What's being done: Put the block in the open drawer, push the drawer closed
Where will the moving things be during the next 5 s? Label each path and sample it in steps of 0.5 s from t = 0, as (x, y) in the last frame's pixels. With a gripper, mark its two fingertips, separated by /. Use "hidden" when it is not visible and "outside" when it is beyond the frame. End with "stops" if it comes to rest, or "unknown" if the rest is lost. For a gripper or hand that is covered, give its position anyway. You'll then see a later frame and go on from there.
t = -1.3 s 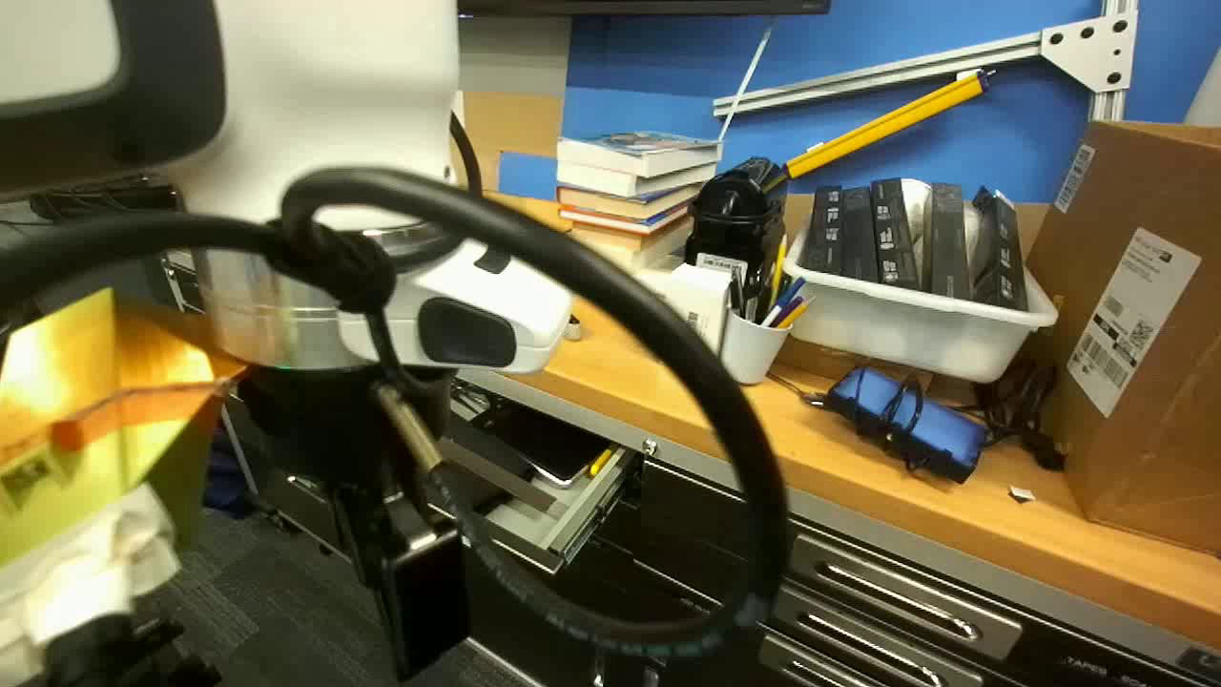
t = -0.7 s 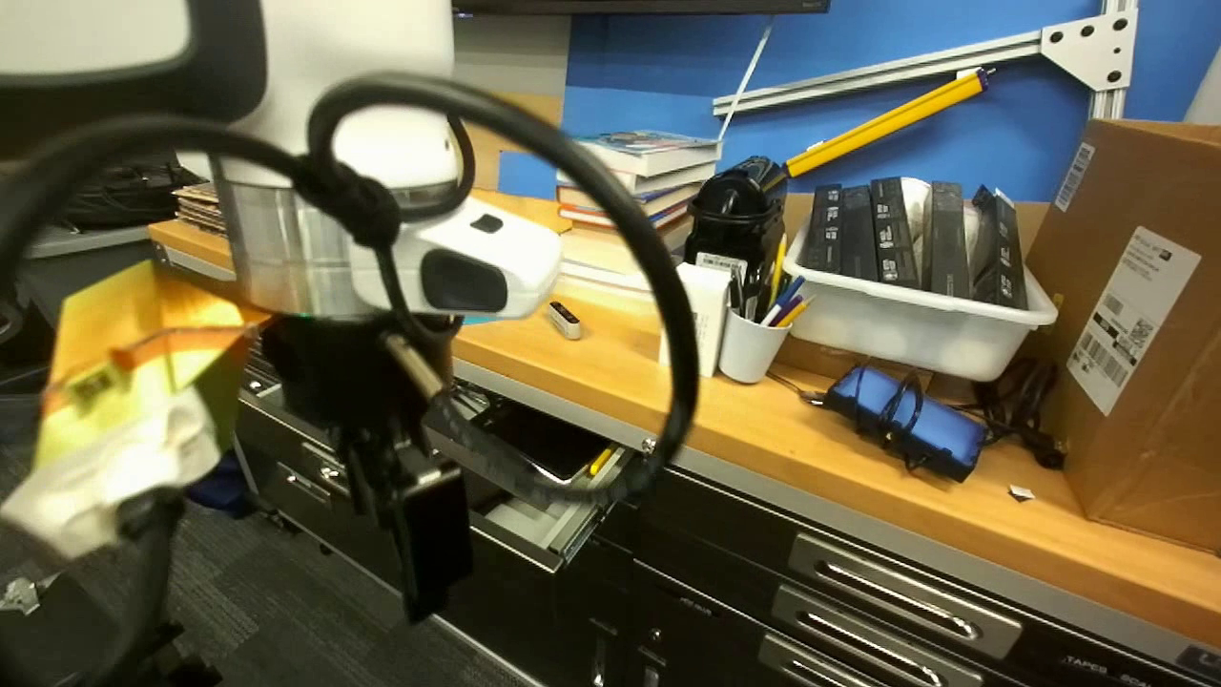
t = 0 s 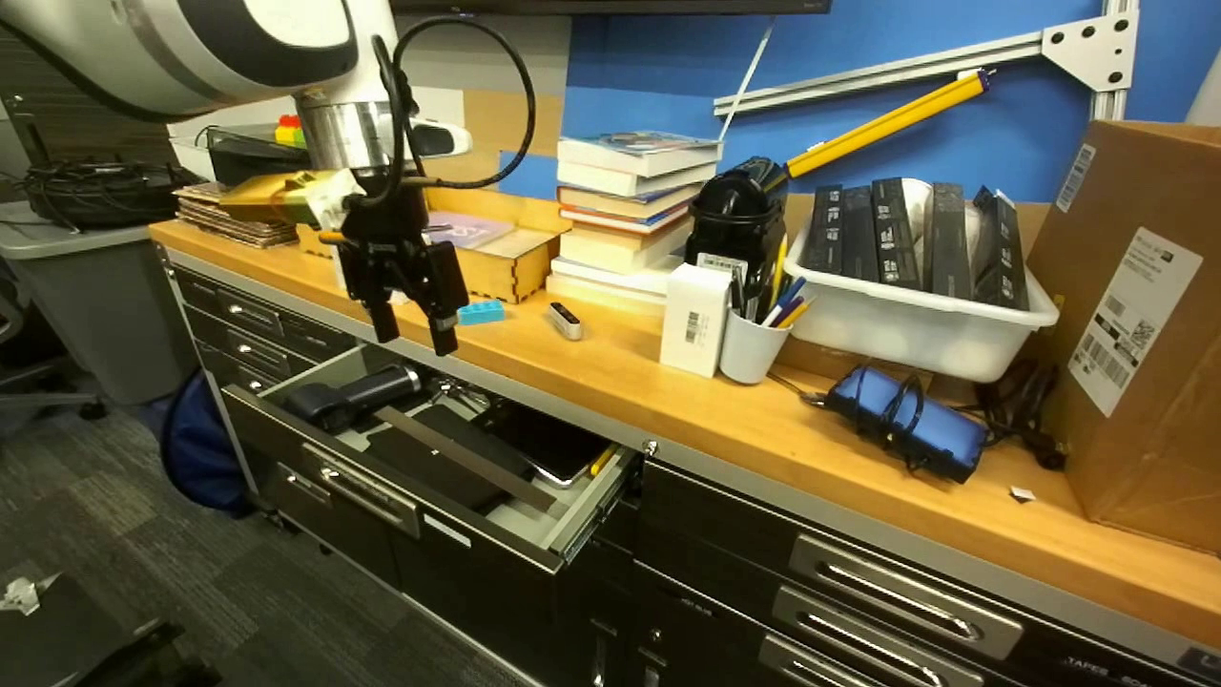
blue toy block: (481, 311) (481, 311) (481, 311) (479, 315) (464, 350) (446, 422) (441, 471) (416, 488) (389, 512) (370, 531) (381, 522)
black drawer with metal handle: (435, 464) (435, 464) (435, 464) (435, 464) (435, 464) (435, 464) (435, 464) (416, 481) (397, 499) (383, 512) (391, 506)
gripper: (448, 351)/(393, 340) (452, 321)/(414, 308) (475, 314)/(452, 297) (498, 320)/(489, 310) (480, 340)/(470, 335) (456, 435)/(446, 427) (451, 452)/(431, 435) (420, 511)/(379, 487) (400, 507)/(346, 482) (334, 547)/(265, 515) (332, 602)/(274, 570)

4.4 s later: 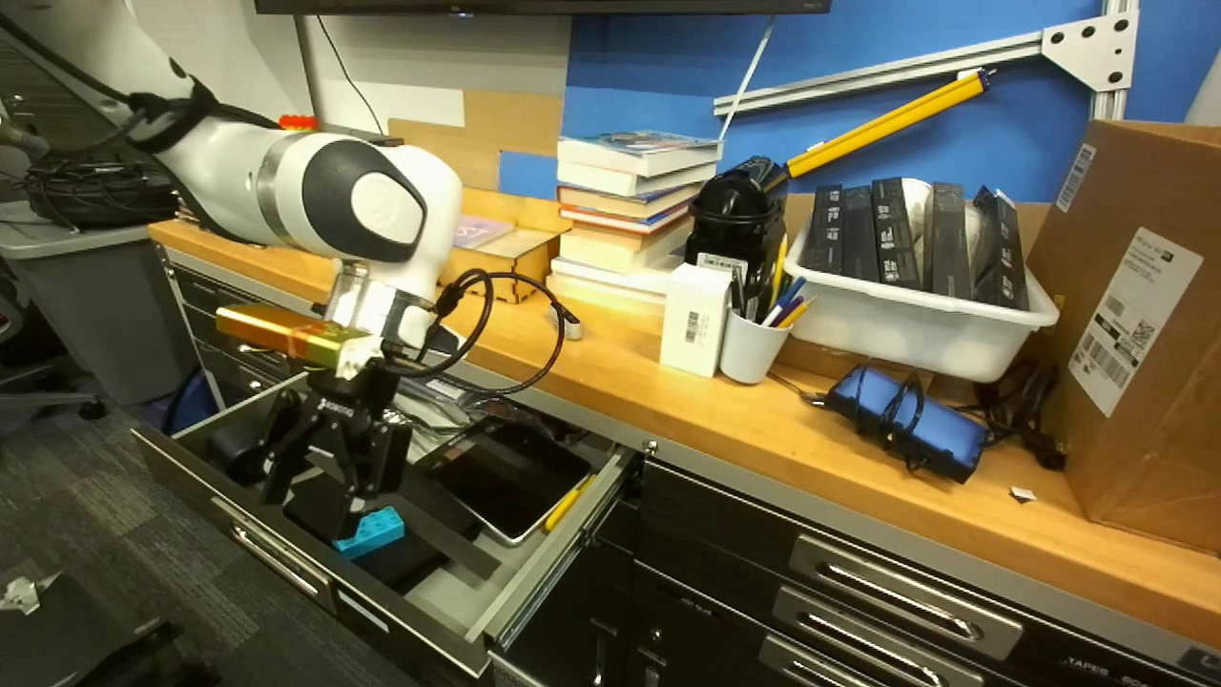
blue toy block: (368, 532) (379, 524) (390, 515) (416, 492) (472, 443) (510, 414) (515, 410) (515, 410) (515, 410) hidden hidden
black drawer with metal handle: (382, 513) (389, 507) (397, 500) (418, 483) (460, 449) (486, 436) (488, 433) (488, 433) (495, 428) (504, 422) (504, 422)
gripper: (342, 536)/(274, 505) (334, 589)/(273, 558) (333, 636)/(292, 601) (387, 574)/(362, 548) (439, 487)/(421, 472) (469, 426)/(455, 412) (455, 435)/(428, 423) (443, 449)/(409, 442) (470, 420)/(442, 417) (475, 410)/(456, 404) (489, 366)/(459, 369)

